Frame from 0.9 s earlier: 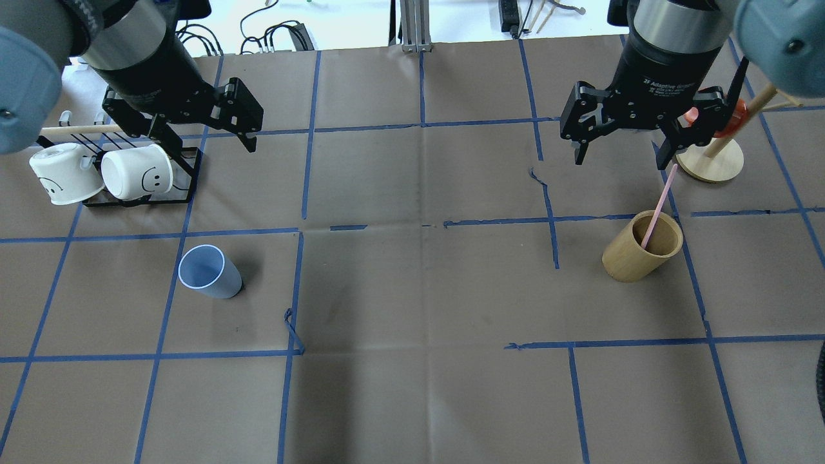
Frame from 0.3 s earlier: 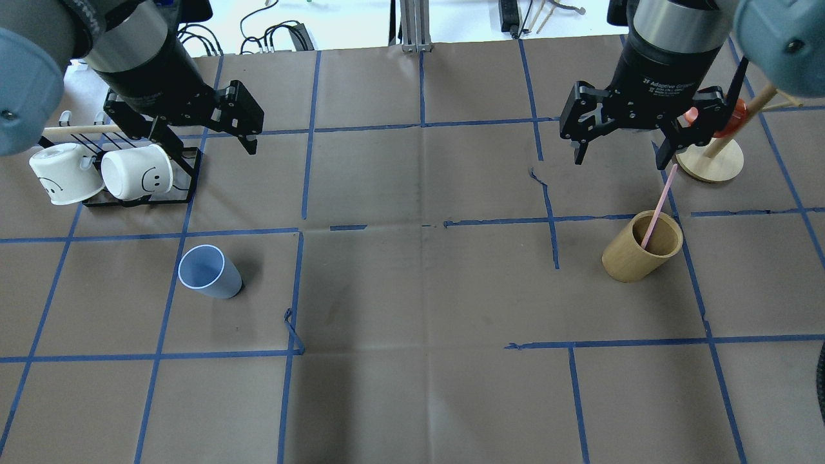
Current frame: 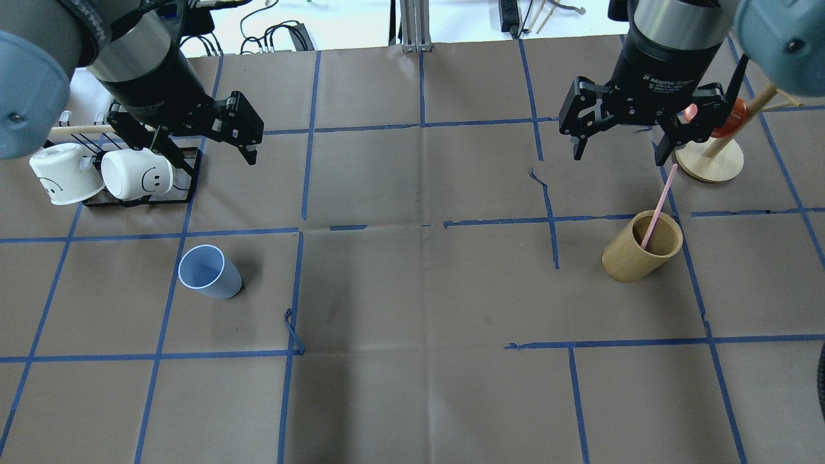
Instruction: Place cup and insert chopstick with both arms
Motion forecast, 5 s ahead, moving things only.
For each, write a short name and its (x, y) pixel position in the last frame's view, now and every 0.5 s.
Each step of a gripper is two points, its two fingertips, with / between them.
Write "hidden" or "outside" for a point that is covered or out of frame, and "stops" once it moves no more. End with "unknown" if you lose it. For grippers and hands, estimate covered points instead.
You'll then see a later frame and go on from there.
light blue cup: (210, 272) (210, 272) (210, 272) (236, 249) (263, 225) (291, 201) (371, 191) (406, 202) (411, 206) stops
pink chopstick: (656, 214) (656, 214) (656, 214) (656, 214) (656, 214) (656, 214) (648, 217) (652, 211) (666, 202) (669, 189) (593, 159)
robot's left gripper: (184, 167)/(251, 163) (196, 228)/(253, 230) (202, 262)/(251, 266) (218, 268)/(250, 271) (235, 262)/(238, 262) (291, 201)/(294, 201) (396, 175)/(398, 175) (423, 196)/(425, 195) (419, 198)/(439, 197) (352, 168)/(405, 164) (236, 151)/(298, 146)
robot's right gripper: (579, 155)/(654, 161) (592, 147)/(667, 152) (660, 125)/(732, 125) (664, 139)/(729, 144) (633, 173)/(690, 179) (638, 184)/(674, 187) (651, 184)/(658, 184) (663, 166)/(667, 167) (693, 136)/(698, 137) (700, 115)/(706, 115) (610, 90)/(615, 90)

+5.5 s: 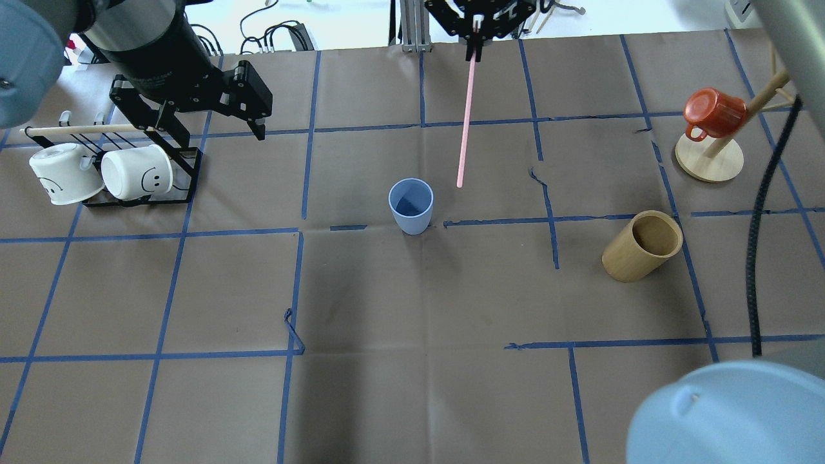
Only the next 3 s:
pink chopstick: (467, 117) (418, 122) (415, 150) (410, 167) (407, 174) stops
robot's right gripper: (473, 57)/(478, 57) (420, 70)/(425, 71) (416, 101)/(421, 101) (407, 112)/(419, 113) (408, 92)/(465, 94) (507, 94)/(578, 99) (560, 130)/(634, 139)

